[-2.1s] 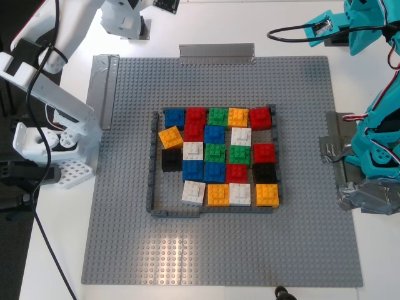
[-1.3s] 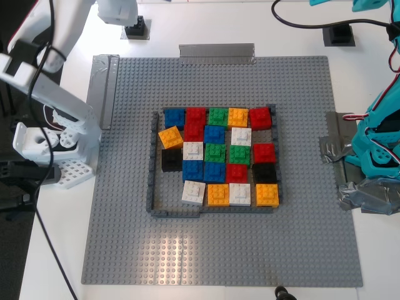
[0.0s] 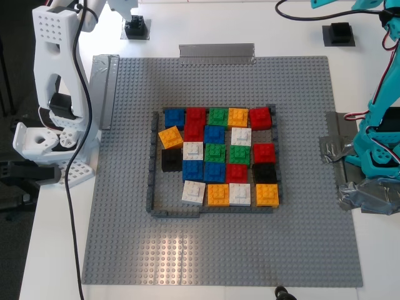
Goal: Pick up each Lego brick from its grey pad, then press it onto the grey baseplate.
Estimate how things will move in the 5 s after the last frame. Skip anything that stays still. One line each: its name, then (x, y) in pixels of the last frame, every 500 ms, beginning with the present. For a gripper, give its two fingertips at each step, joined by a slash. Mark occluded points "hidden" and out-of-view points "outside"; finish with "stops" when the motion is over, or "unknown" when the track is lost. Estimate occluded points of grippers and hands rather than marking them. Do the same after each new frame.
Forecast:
black Lego brick: (135, 27) (135, 27) (135, 27) (135, 27) (135, 27) (134, 24) (133, 15) (136, 36) hidden (149, 160) (163, 182)
robot's left gripper: (352, 7)/outside (341, 22)/(340, 10) (340, 30)/(338, 17) (342, 28)/(340, 16) (340, 35)/(337, 23) (341, 32)/(338, 20) (343, 32)/(342, 25) (343, 32)/(343, 27) (328, 37)/(325, 33) (304, 82)/(298, 80) (294, 106)/(288, 106)
robot's right gripper: (130, 22)/(131, 13) (134, 20)/(135, 7) (134, 26)/(136, 13) (135, 27)/(136, 15) (135, 27)/(135, 22) (132, 26)/(133, 21) (133, 11)/(134, 6) (136, 47)/(140, 42) (135, 108)/(142, 105) (140, 158)/(147, 156) (157, 183)/(164, 182)

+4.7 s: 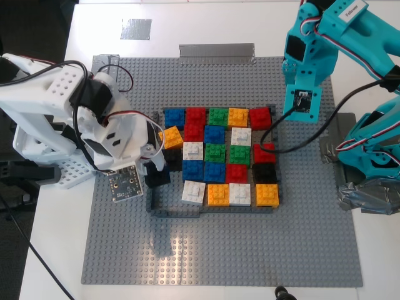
black Lego brick: (157, 175) (167, 187) (164, 194) (166, 199) (173, 197) (176, 198) stops
robot's left gripper: (302, 95)/(296, 94) (292, 111)/(285, 111) (286, 121)/(279, 121) (274, 123)/(268, 123) (270, 124)/(264, 124) (270, 131)/(264, 131) (268, 133)/(262, 133) (262, 133)/(256, 133) (265, 135)/(259, 135) (264, 135)/(256, 135) (266, 117)/(253, 117)
robot's right gripper: (148, 172)/(155, 171) (158, 186)/(165, 185) (156, 192)/(163, 191) (157, 202)/(164, 202) (164, 198)/(171, 199) (169, 197)/(175, 197) (170, 198)/(186, 198) (167, 181)/(186, 181) (153, 128)/(178, 119) (129, 74)/(130, 73) (147, 31)/(147, 30)

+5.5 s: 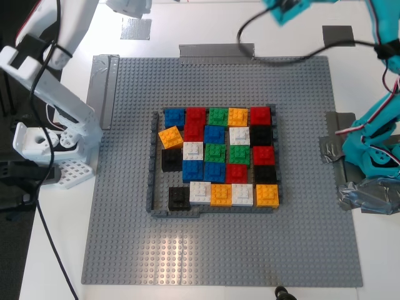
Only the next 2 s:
robot's left gripper: outside (364, 16)/(364, 16) (365, 15)/(365, 15) (362, 27)/(362, 27) (362, 28)/(362, 28)
robot's right gripper: (150, 12)/(150, 11) (146, 14)/(146, 14) (143, 15)/(143, 14) (137, 37)/(137, 36) (134, 40)/(134, 39)

